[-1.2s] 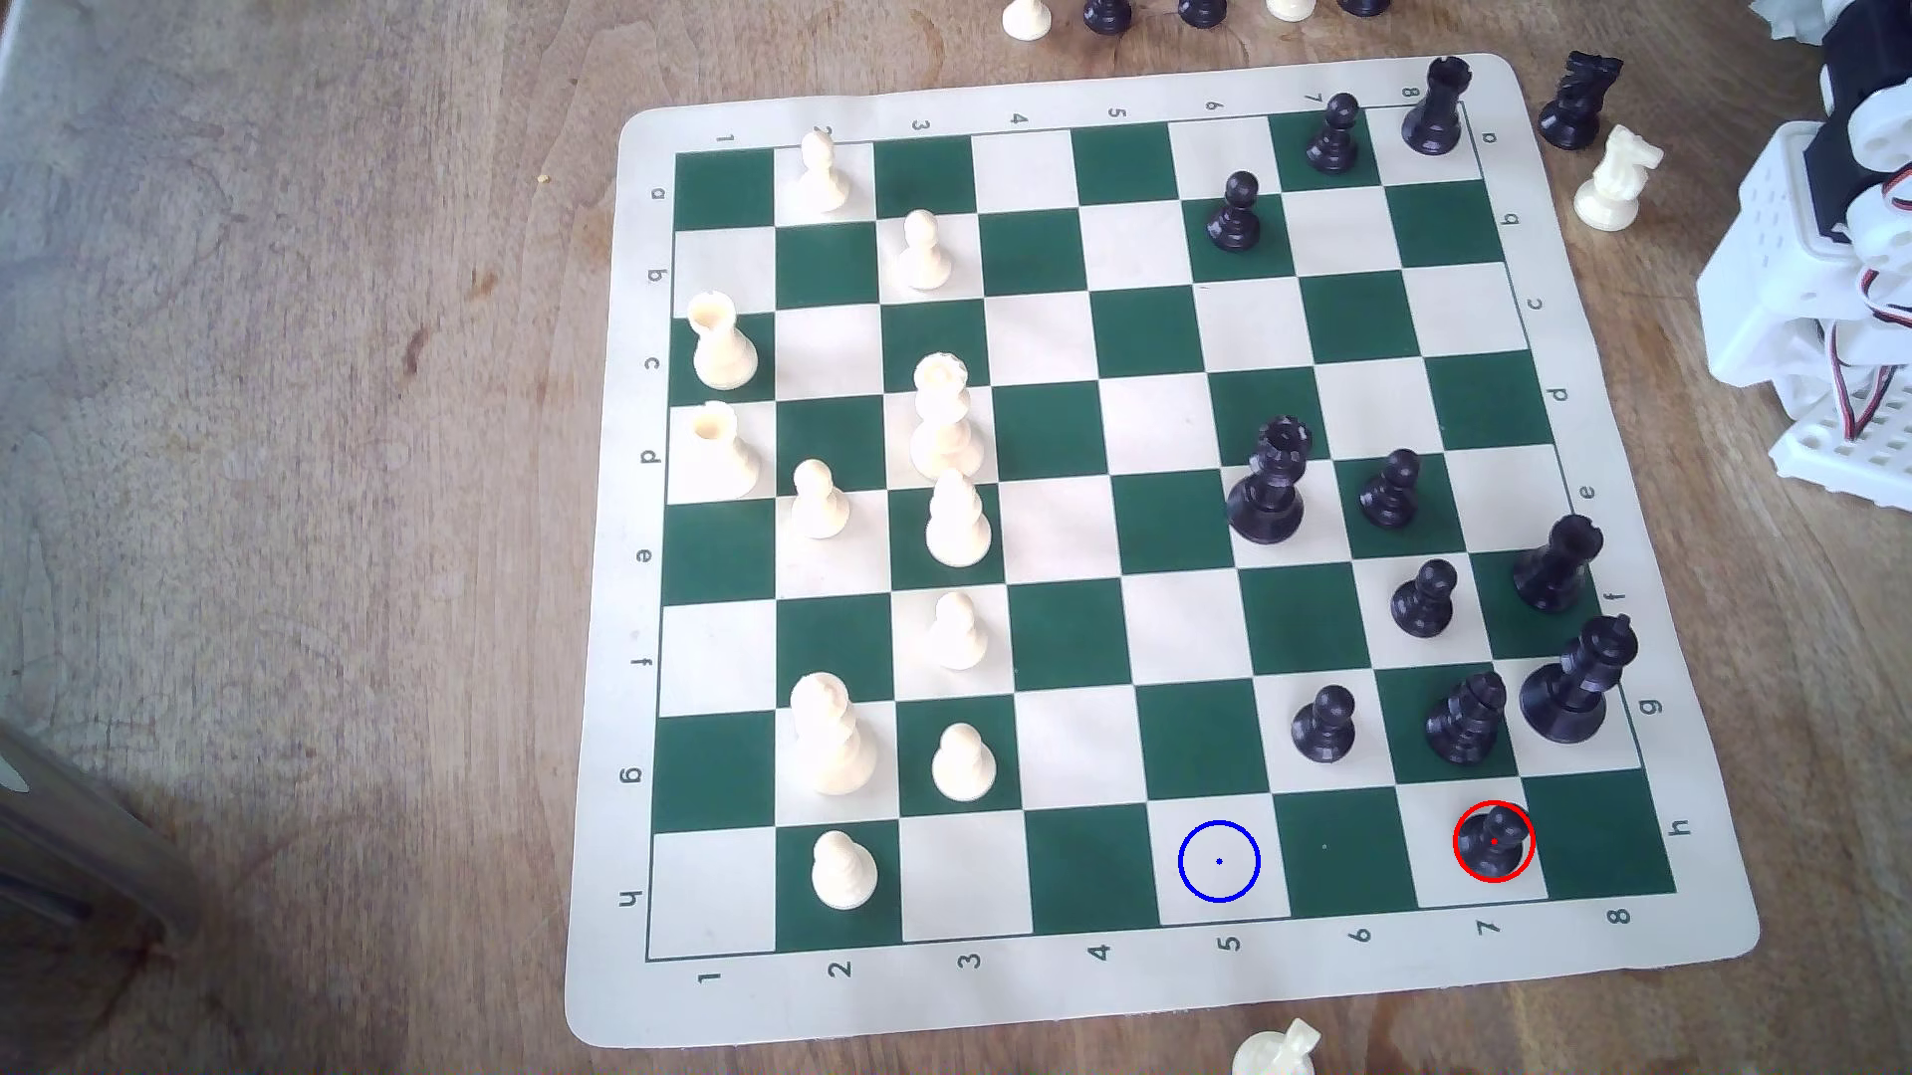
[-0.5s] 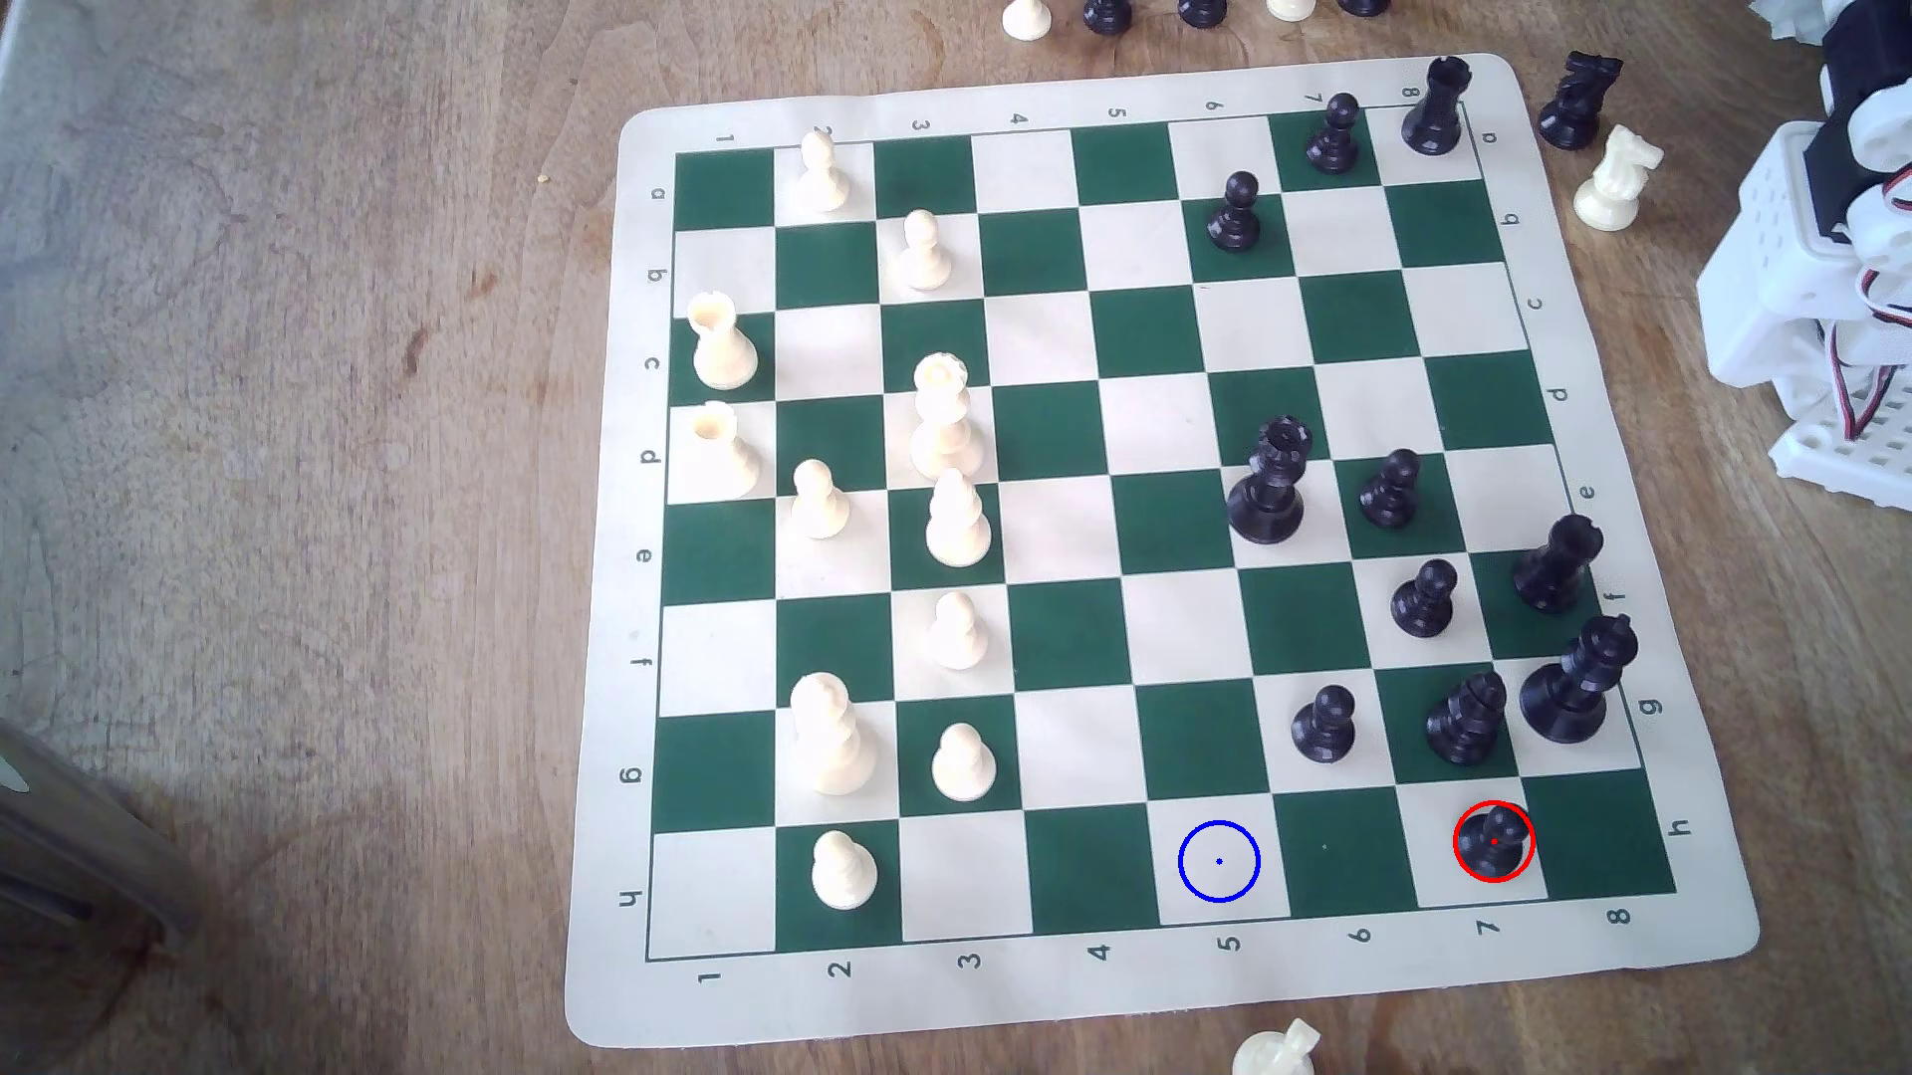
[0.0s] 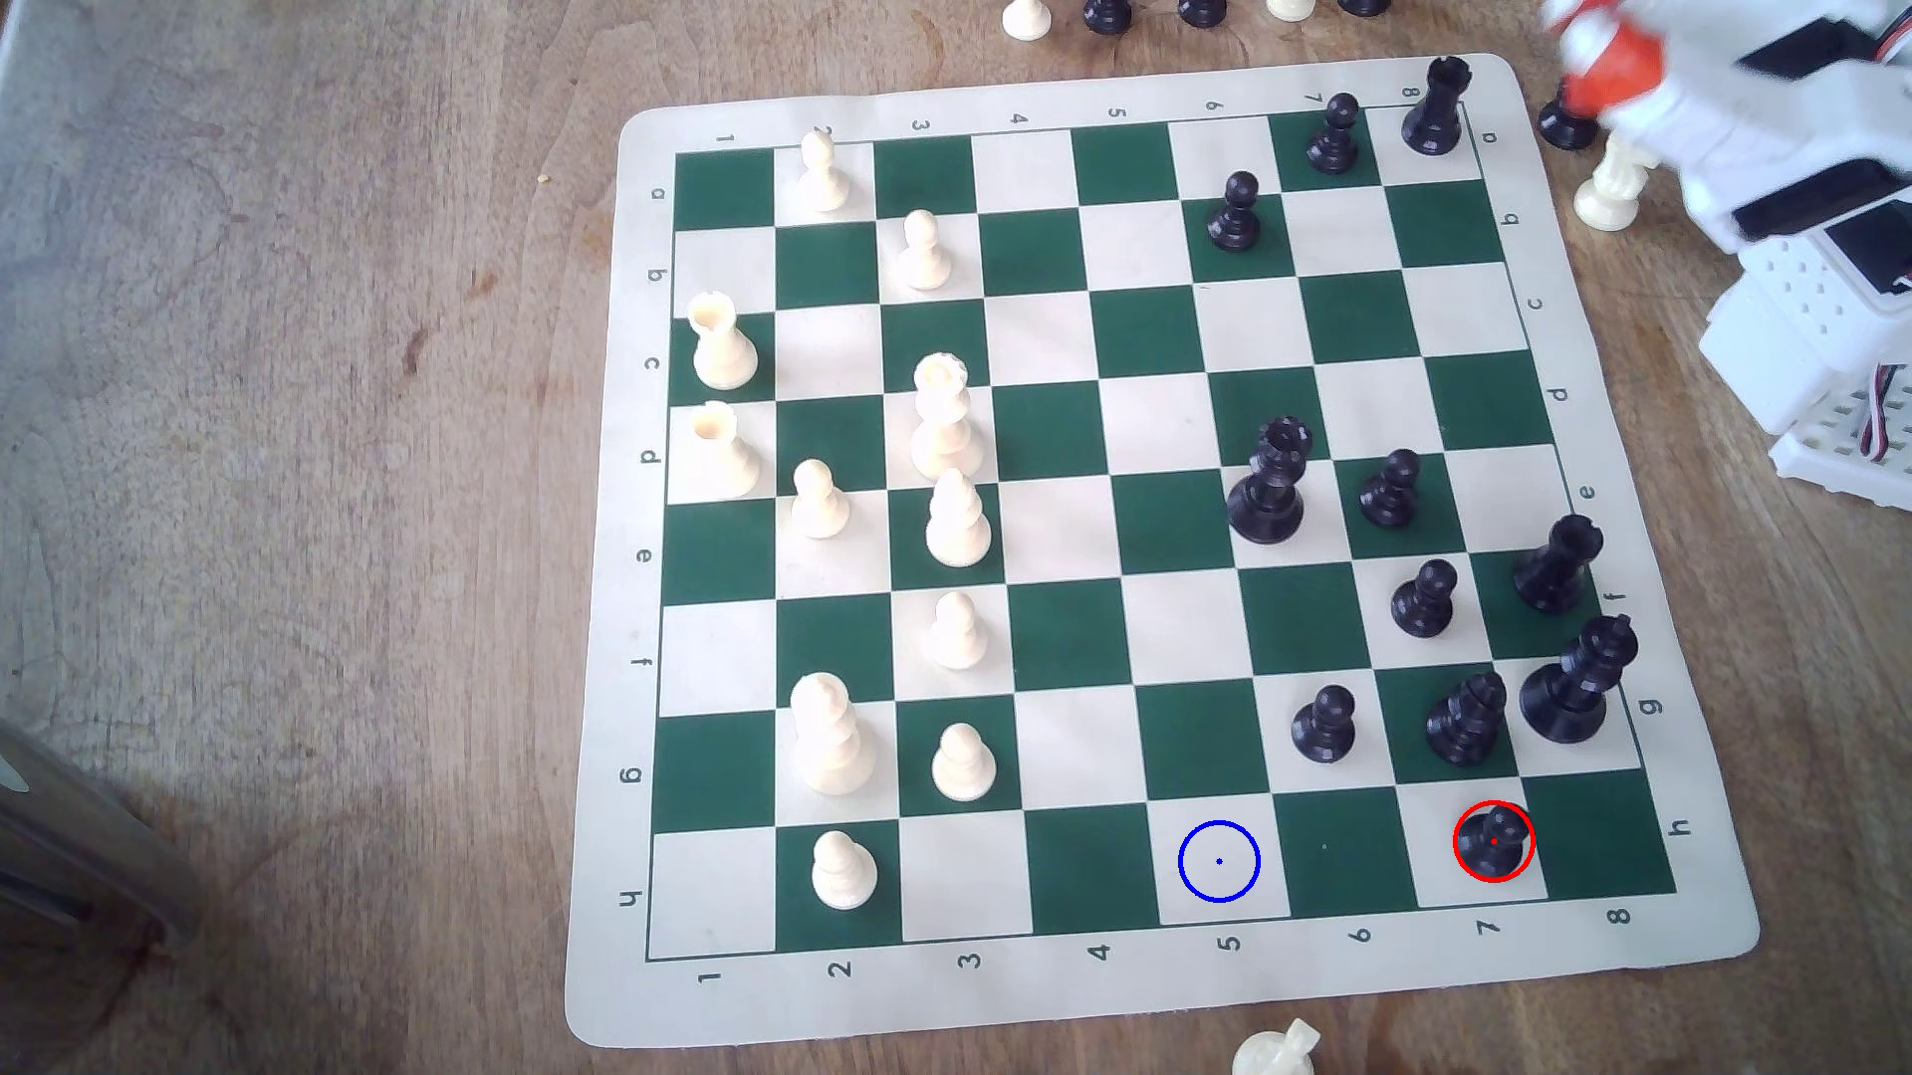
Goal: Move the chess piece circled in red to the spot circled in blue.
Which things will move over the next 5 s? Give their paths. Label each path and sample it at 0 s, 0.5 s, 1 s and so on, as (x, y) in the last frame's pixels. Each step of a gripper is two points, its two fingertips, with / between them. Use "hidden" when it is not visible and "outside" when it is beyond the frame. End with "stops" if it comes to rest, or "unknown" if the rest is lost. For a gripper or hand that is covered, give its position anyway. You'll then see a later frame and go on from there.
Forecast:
gripper: (1495, 85)/(1495, 86) (1492, 572)/(1508, 586) (1513, 804)/(1556, 830) (1493, 845)/(1543, 877) (1474, 831)/(1521, 862) (1467, 822)/(1515, 854) (1472, 816)/(1492, 829) (1417, 768)/(1439, 785) (1259, 782)/(1277, 799) (1198, 816)/(1215, 833) (1217, 832)/(1233, 849)

